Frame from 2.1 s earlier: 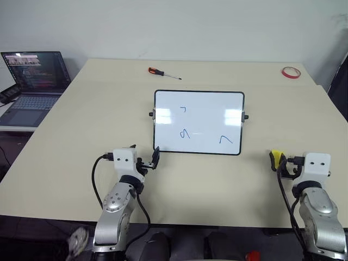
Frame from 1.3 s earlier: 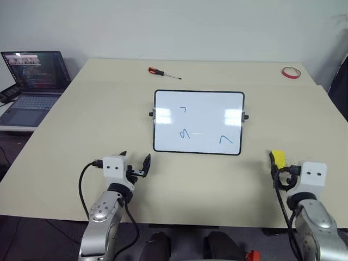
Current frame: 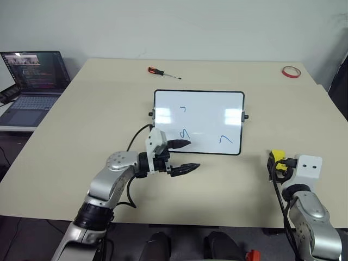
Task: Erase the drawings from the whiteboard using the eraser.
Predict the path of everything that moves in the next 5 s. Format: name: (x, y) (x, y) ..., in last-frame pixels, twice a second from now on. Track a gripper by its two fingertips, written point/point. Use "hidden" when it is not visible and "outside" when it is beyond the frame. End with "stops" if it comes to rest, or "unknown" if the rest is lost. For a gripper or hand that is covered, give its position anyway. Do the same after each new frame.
yellow and black eraser: (278, 159) (278, 159) (278, 159) (278, 159) (277, 157) (272, 151) (264, 144) (246, 137) (227, 130) (223, 131) (230, 141)
left gripper: (191, 142)/(201, 164) (204, 152)/(206, 178) (206, 148)/(208, 174) (206, 146)/(208, 172) (206, 146)/(208, 172) (195, 139)/(204, 162) (187, 133)/(200, 154) (185, 132)/(199, 152) (184, 130)/(198, 150) stops
right gripper: (270, 158)/(297, 159) (270, 156)/(295, 157) (267, 155)/(291, 155) (267, 154)/(288, 154) (270, 151)/(283, 151) (263, 145)/(278, 145) (255, 139)/(270, 139) (236, 132)/(251, 131) (218, 126)/(233, 124) (214, 129)/(228, 125) (221, 139)/(234, 135)

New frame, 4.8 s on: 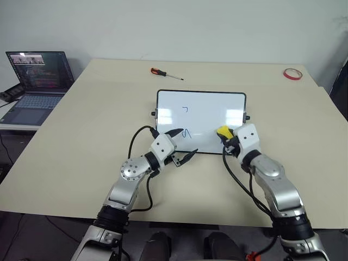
yellow and black eraser: (226, 135) (235, 149) (232, 147) (231, 145) (228, 144) (222, 140) (241, 151) (248, 134) (248, 123) (245, 121) (227, 110)
left gripper: (184, 129)/(198, 148) (183, 132)/(198, 151) (184, 133)/(198, 153) (184, 135)/(197, 155) (186, 134)/(200, 154) (186, 133)/(201, 153) (193, 137)/(207, 158) (195, 137)/(208, 158) (184, 134)/(198, 153) (166, 130)/(183, 146) (158, 133)/(177, 147)
right gripper: (217, 133)/(231, 129) (227, 148)/(239, 144) (223, 146)/(236, 141) (223, 145)/(236, 140) (220, 143)/(233, 138) (215, 141)/(226, 135) (235, 153)/(245, 147) (239, 133)/(253, 128) (237, 120)/(253, 115) (234, 119)/(250, 114) (216, 108)/(231, 103)

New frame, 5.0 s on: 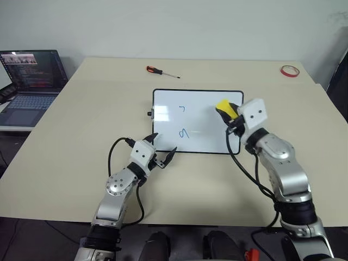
yellow and black eraser: (227, 110) (178, 105) (185, 101) (188, 107) (191, 114) (203, 126) (219, 138) (211, 136) (196, 130) (190, 128) (195, 127)
right gripper: (216, 108)/(231, 103) (171, 107)/(182, 99) (179, 103)/(189, 96) (182, 110)/(192, 102) (185, 117)/(195, 109) (194, 127)/(206, 119) (207, 137)/(220, 130) (200, 136)/(211, 128) (188, 131)/(197, 123) (184, 131)/(193, 122) (189, 129)/(197, 121)

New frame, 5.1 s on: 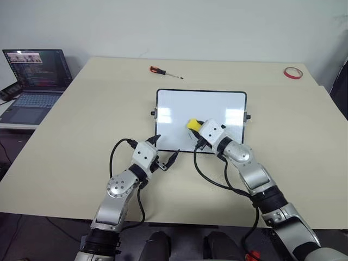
yellow and black eraser: (196, 127) (191, 140) (196, 123) (198, 141) (188, 140) (214, 136) (271, 143) (284, 162) (277, 156) stops
left gripper: (161, 135)/(180, 149) (161, 136)/(179, 151) (161, 135)/(179, 150) (160, 135)/(179, 150) (162, 135)/(180, 150) (167, 136)/(185, 152) (209, 139)/(216, 163) (229, 152)/(232, 177) (227, 154)/(229, 180) (227, 153)/(229, 178) (219, 152)/(223, 175)
right gripper: (190, 129)/(198, 121) (185, 144)/(192, 134) (190, 126)/(198, 117) (193, 144)/(198, 134) (184, 143)/(190, 134) (207, 139)/(215, 129) (262, 141)/(278, 140) (276, 159)/(290, 158) (268, 153)/(283, 151) (264, 150)/(283, 149) (264, 151)/(290, 150)

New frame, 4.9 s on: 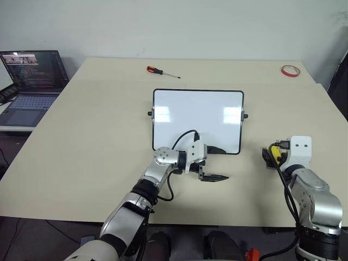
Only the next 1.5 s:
left gripper: (227, 152)/(229, 177) (188, 150)/(199, 167) (150, 147)/(170, 156) (135, 150)/(159, 155)
right gripper: (263, 150)/(288, 148) (268, 157)/(296, 156) (273, 164)/(304, 163) (273, 168)/(304, 167)

